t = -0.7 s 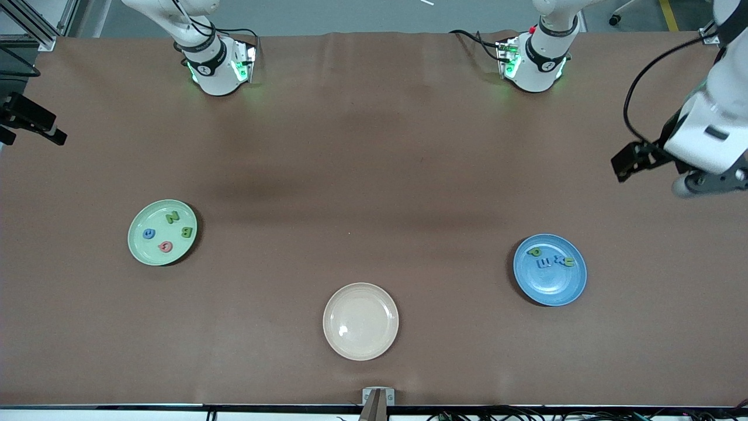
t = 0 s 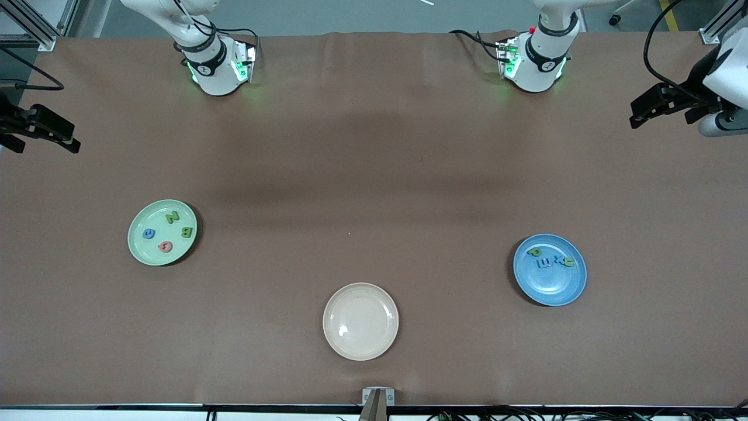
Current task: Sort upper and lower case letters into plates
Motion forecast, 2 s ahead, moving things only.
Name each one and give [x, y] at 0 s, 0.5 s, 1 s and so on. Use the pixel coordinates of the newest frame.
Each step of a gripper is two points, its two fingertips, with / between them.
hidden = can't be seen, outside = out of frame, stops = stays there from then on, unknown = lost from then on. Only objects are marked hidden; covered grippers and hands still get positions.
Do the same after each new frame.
robot's left gripper: [632, 126]/[683, 121] [617, 111]/[666, 107] [612, 110]/[662, 107] [617, 110]/[667, 107] [632, 110]/[683, 105]

